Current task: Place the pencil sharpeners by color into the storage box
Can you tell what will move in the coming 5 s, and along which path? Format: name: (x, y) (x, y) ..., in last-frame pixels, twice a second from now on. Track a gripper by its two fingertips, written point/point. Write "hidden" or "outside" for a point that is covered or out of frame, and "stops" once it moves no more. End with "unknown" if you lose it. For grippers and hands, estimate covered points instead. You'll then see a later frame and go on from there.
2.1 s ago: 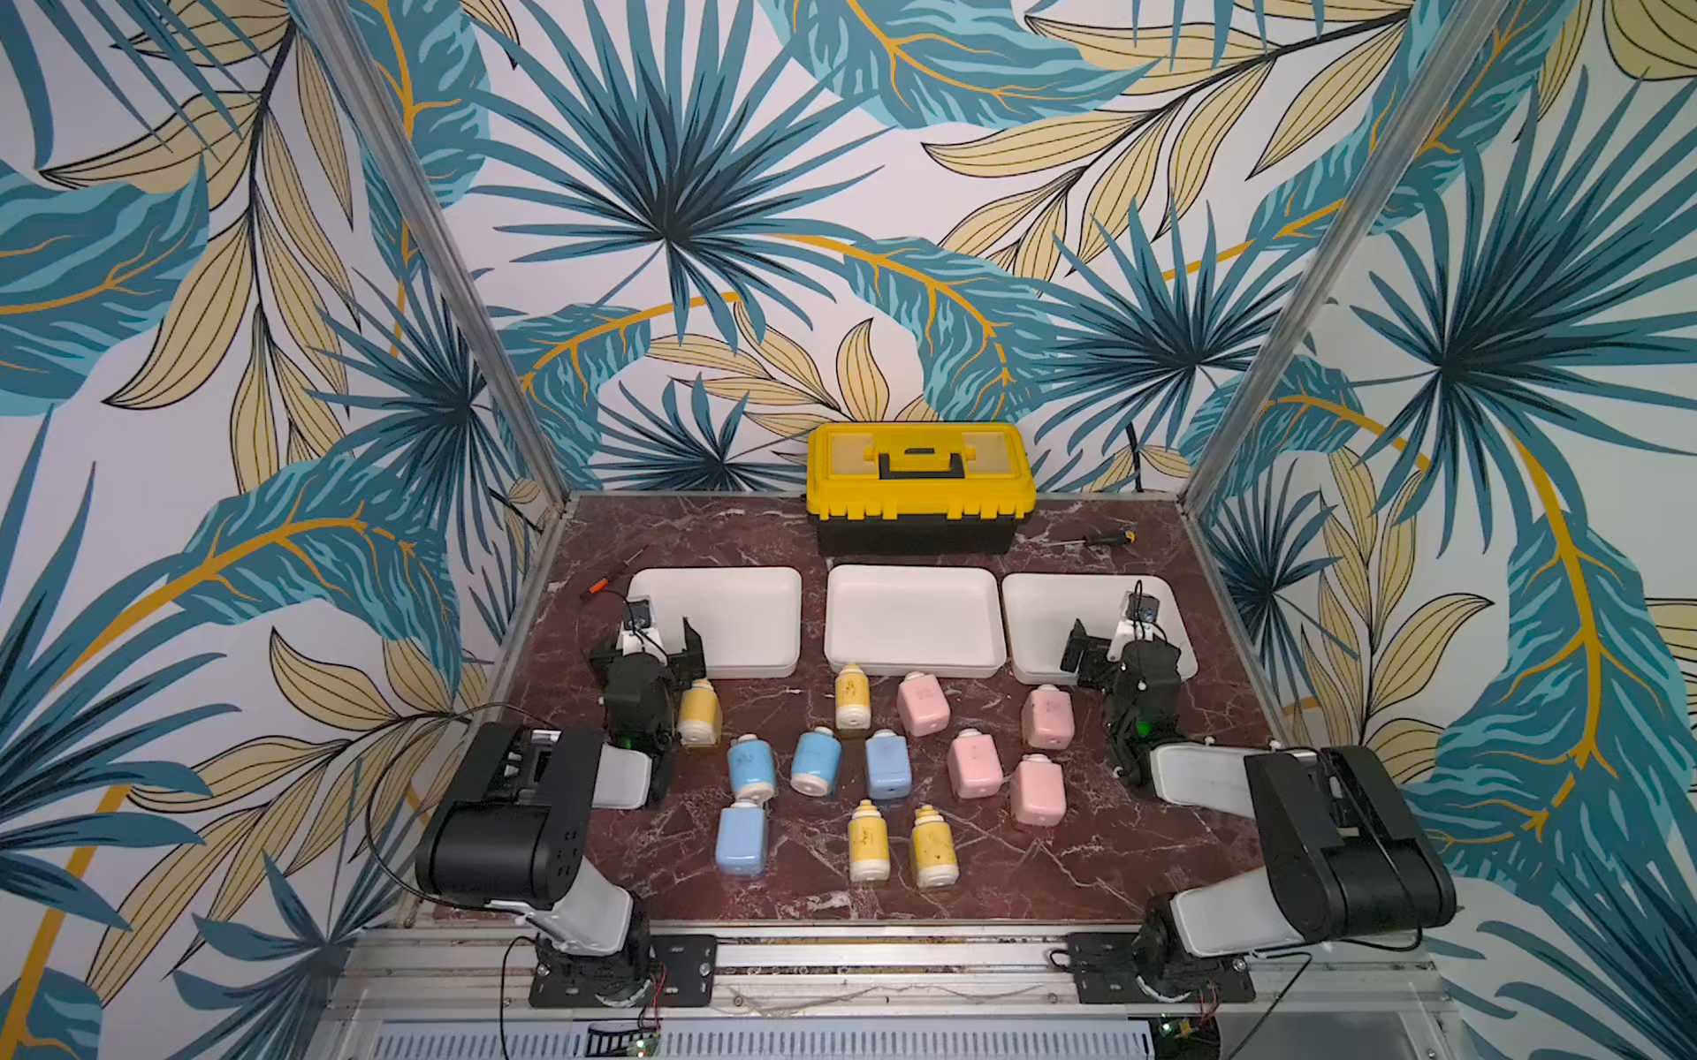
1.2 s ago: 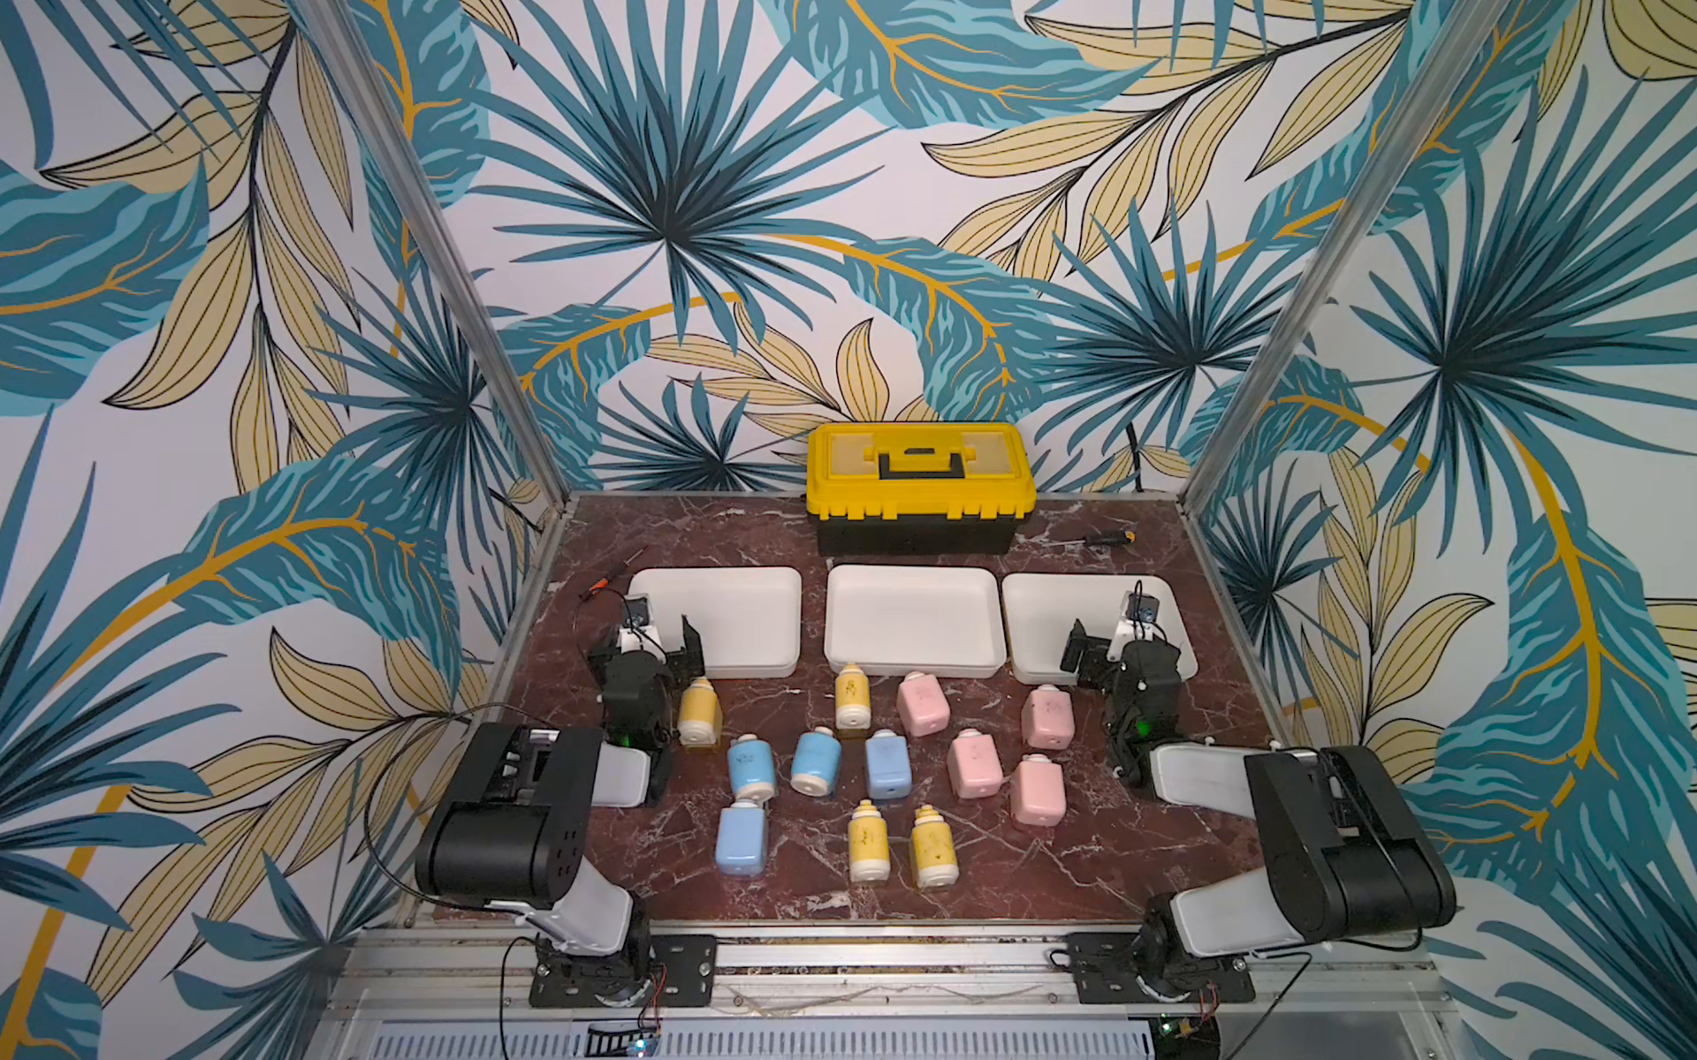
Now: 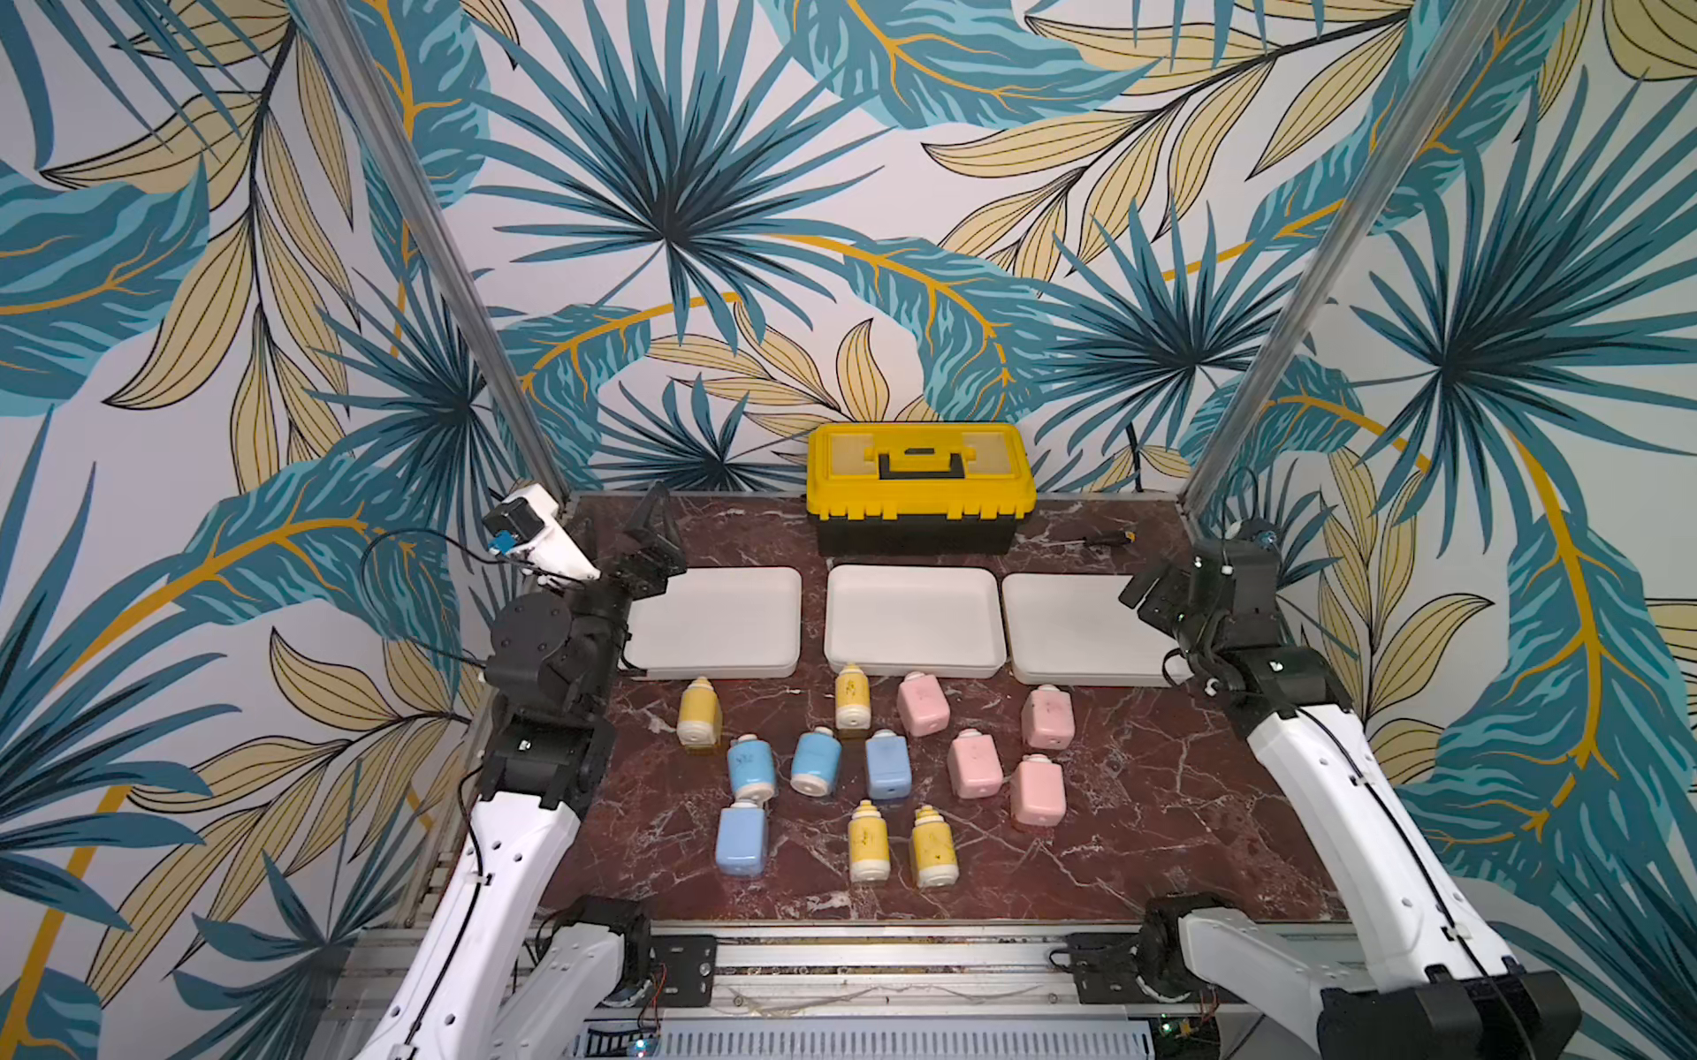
pink pencil sharpener: (1047, 715) (1047, 715) (1047, 715) (1047, 715) (1048, 716) (1049, 717) (1050, 718) (1051, 718) (1055, 710) (1064, 666) (1068, 625)
left gripper: (660, 488)/(684, 562) (702, 525)/(722, 578) (726, 560)/(744, 609) (733, 574)/(751, 624) stops
right gripper: (1122, 599)/(1156, 559) (1108, 616)/(1154, 595) (1070, 665)/(1136, 669) (1036, 705)/(1106, 706) (1024, 706)/(1093, 708) (1025, 710)/(1088, 715) (1026, 713)/(1083, 721) (1027, 713)/(1079, 721) (1030, 704)/(1082, 712) (1038, 658)/(1094, 666) (1042, 620)/(1097, 628)

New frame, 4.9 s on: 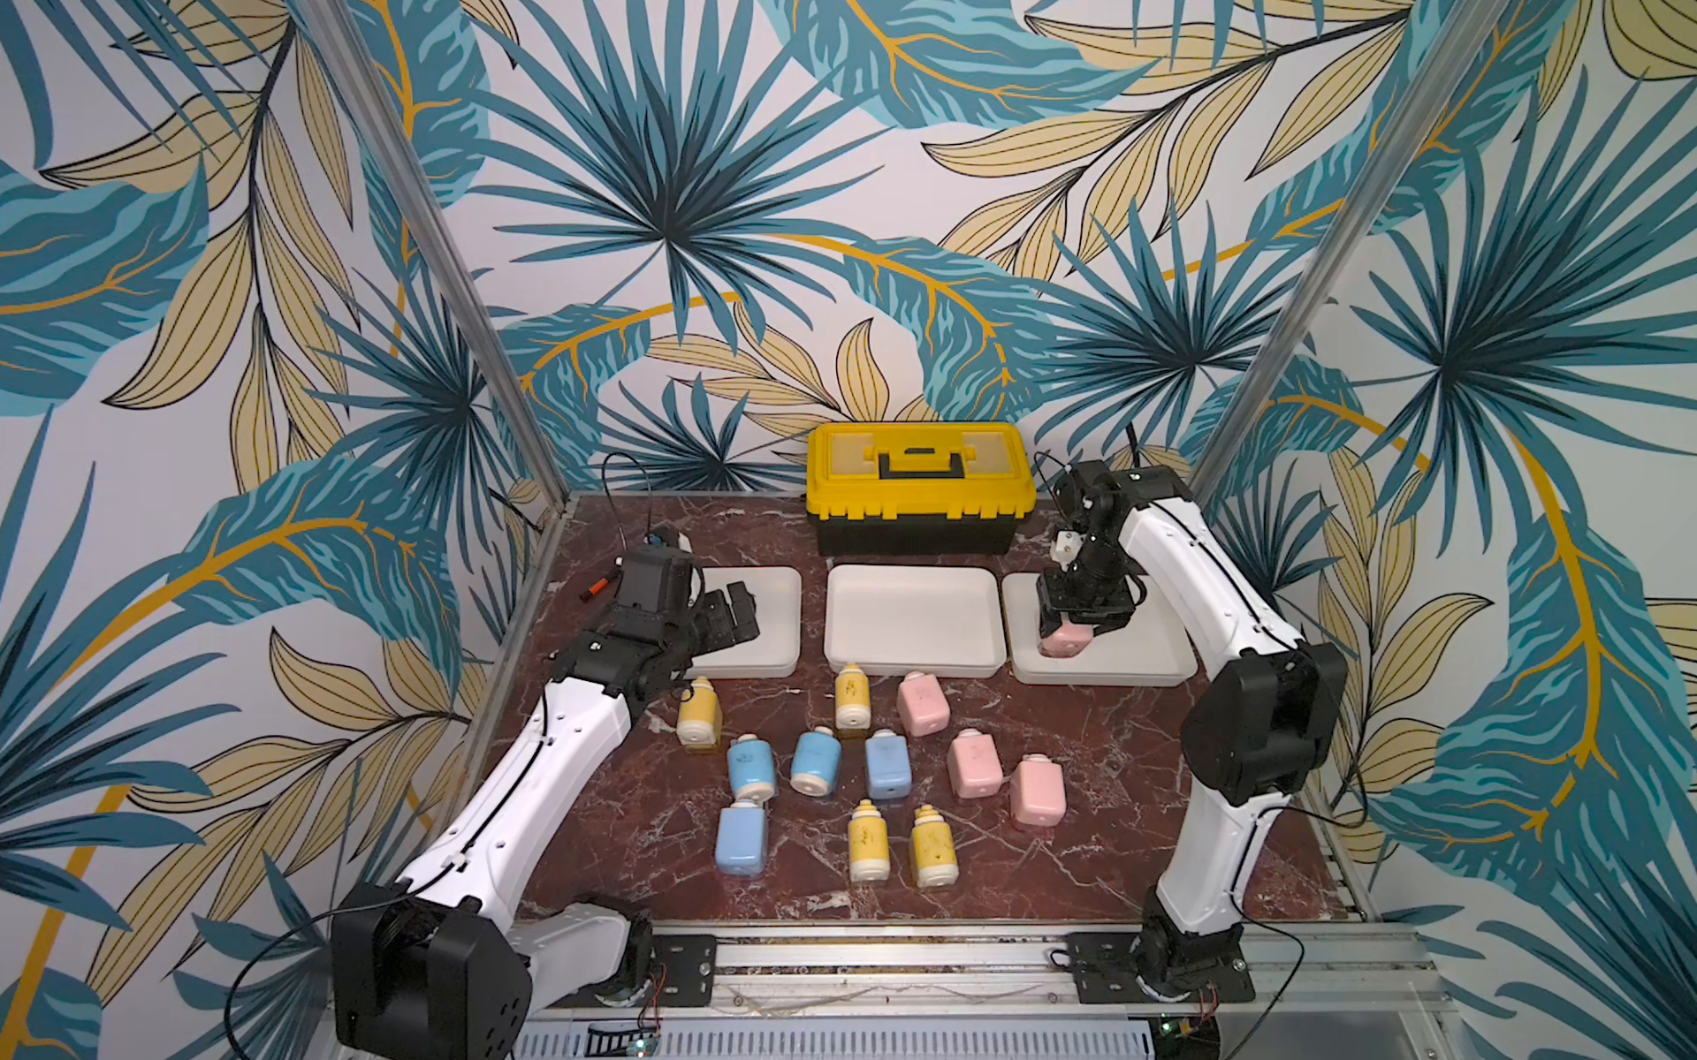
pink pencil sharpener: (1069, 625) (1066, 623) (1058, 631) (1045, 641) stops
right gripper: (1042, 620)/(1098, 628) (1039, 617)/(1095, 625) (1034, 625)/(1087, 633) (1021, 636)/(1071, 644) (1017, 638)/(1069, 646) (1010, 635)/(1072, 642) (1006, 646)/(1075, 652) (1011, 708)/(1080, 717) (1015, 759)/(1084, 770) (1013, 767)/(1083, 776) (1010, 774)/(1082, 782)

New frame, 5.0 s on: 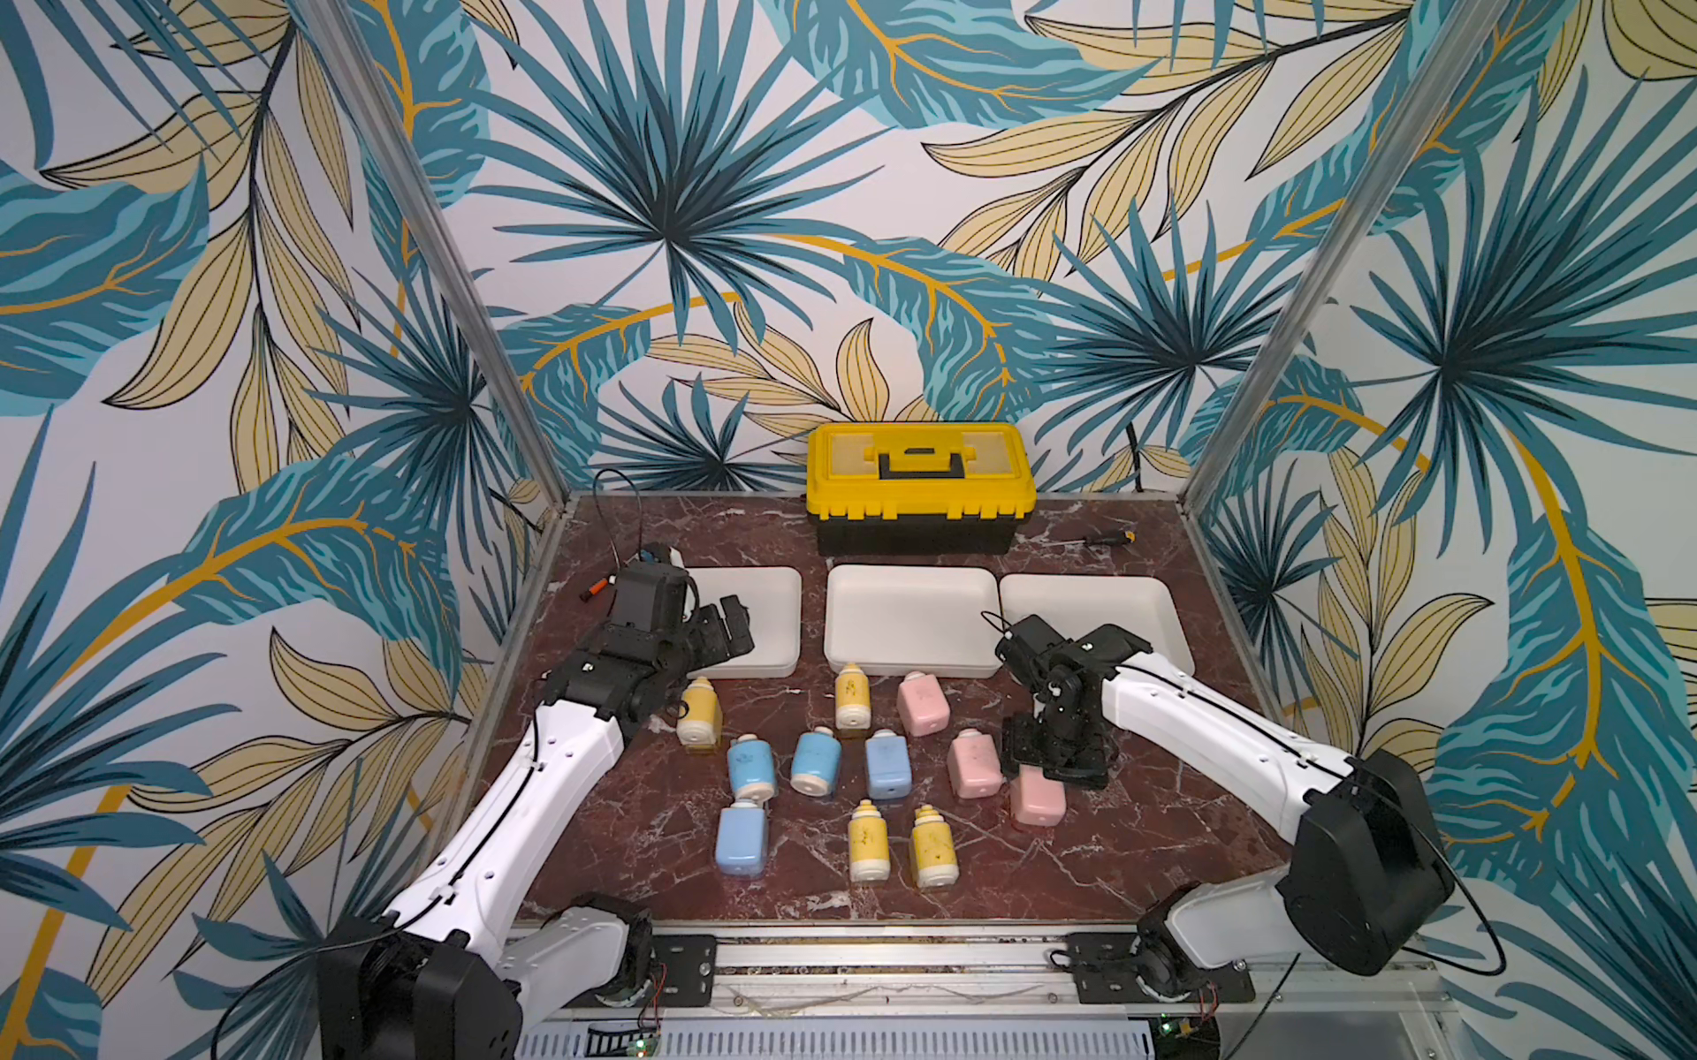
pink pencil sharpener: (1037, 790) (1039, 790) (1039, 792) (1042, 790) (1060, 763) (1089, 718) (1106, 665) (1102, 630) (1096, 638) (1086, 647) (1083, 647)
right gripper: (1010, 774)/(1082, 782) (1013, 784)/(1079, 792) (1015, 784)/(1071, 792) (1018, 782)/(1071, 792) (1034, 755)/(1089, 764) (1062, 710)/(1118, 718) (1079, 659)/(1135, 667) (1075, 622)/(1131, 630) (1069, 632)/(1123, 638) (1062, 641)/(1115, 644) (1057, 641)/(1110, 646)

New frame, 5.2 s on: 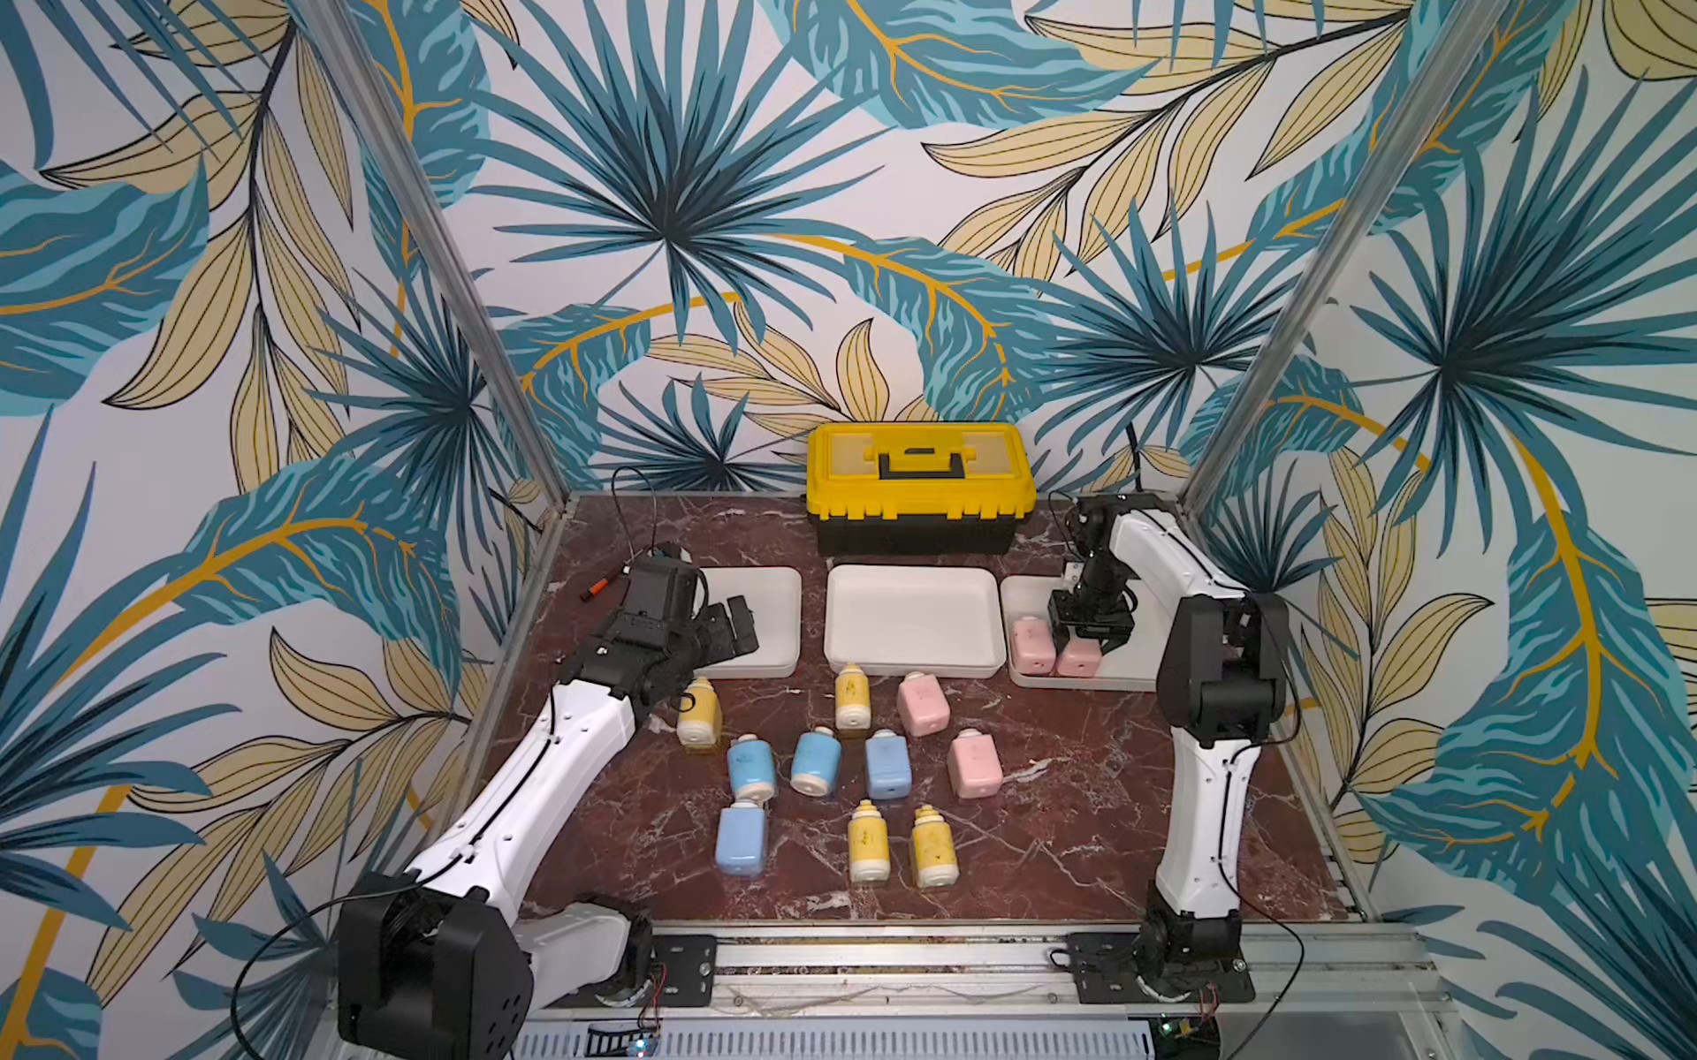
right gripper: (1055, 641)/(1108, 647) (1061, 634)/(1116, 639) (1066, 626)/(1124, 631) (1055, 626)/(1117, 631) (1008, 666)/(1076, 670) (962, 722)/(1031, 723) (943, 750)/(1013, 748) (939, 760)/(1009, 761) (943, 765)/(1006, 767) stops

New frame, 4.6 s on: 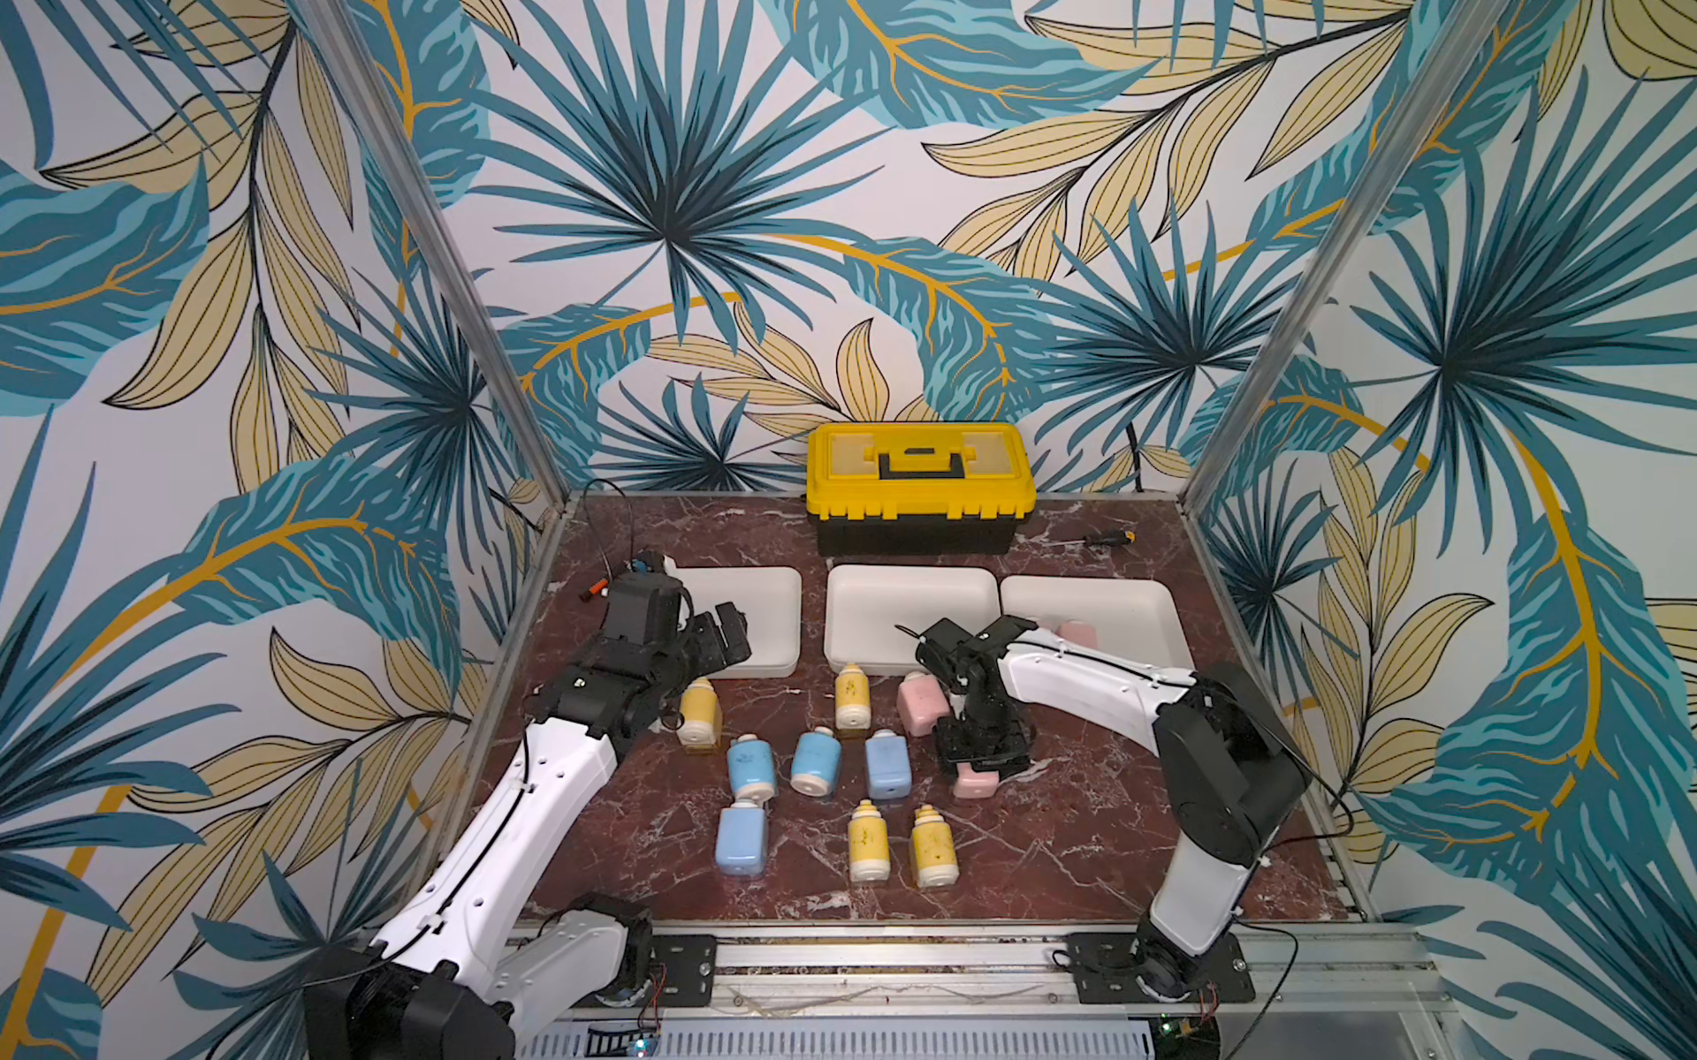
pink pencil sharpener: (976, 766) (984, 766) (997, 773) (1031, 748) (1085, 699) (1127, 655) (1145, 633) (1140, 641) (1133, 643) stops
right gripper: (947, 766)/(1005, 768) (957, 764)/(1013, 767) (969, 768)/(1026, 773) (1003, 743)/(1060, 748) (1057, 693)/(1114, 701) (1097, 648)/(1156, 657) (1117, 625)/(1175, 635) (1113, 633)/(1169, 644) (1108, 635)/(1162, 646) stops

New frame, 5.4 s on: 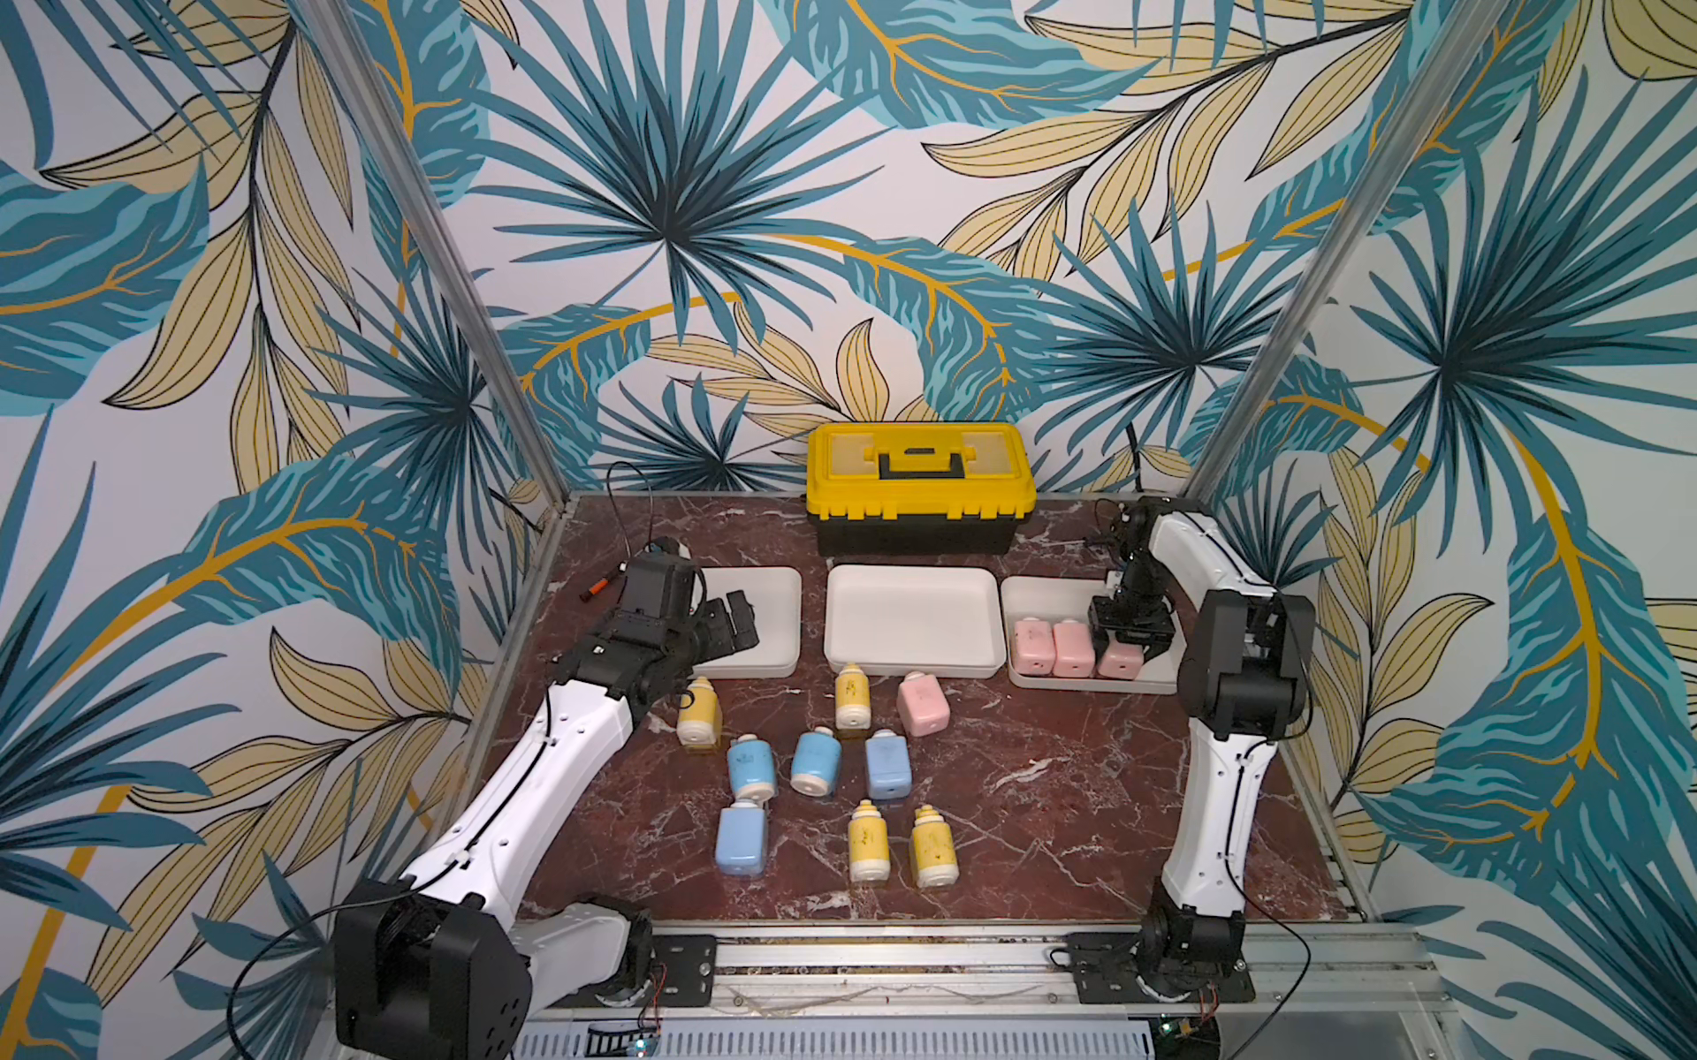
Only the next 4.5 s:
right gripper: (1095, 644)/(1153, 652) (1097, 644)/(1159, 650) (1106, 629)/(1164, 637) (1092, 617)/(1151, 622) (975, 657)/(1040, 650) (917, 686)/(984, 670) (904, 700)/(970, 683) (899, 705)/(964, 690) stops

